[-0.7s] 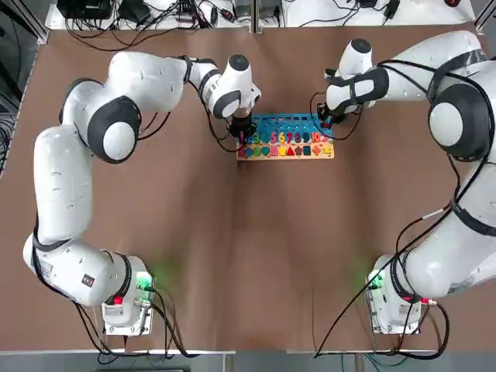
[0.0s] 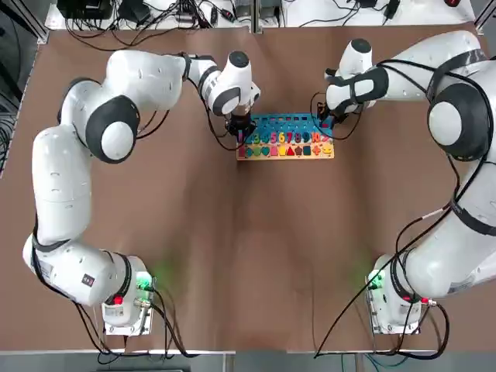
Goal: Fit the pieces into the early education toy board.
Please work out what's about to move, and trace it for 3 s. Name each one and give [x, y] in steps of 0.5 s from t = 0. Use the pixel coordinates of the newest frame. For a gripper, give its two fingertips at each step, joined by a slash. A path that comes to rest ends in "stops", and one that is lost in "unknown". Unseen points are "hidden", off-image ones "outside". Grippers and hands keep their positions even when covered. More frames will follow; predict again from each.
left gripper: [239, 143]/[245, 143] [217, 109]/[230, 110] [196, 76]/[214, 77] [179, 49]/[202, 50] outside outside outside
right gripper: [321, 125]/[331, 128] [336, 101]/[350, 107] [351, 78]/[370, 86] [370, 54]/[393, 63] [408, 27]/[435, 33] [432, 12]/[462, 14] [437, 12]/[469, 12]

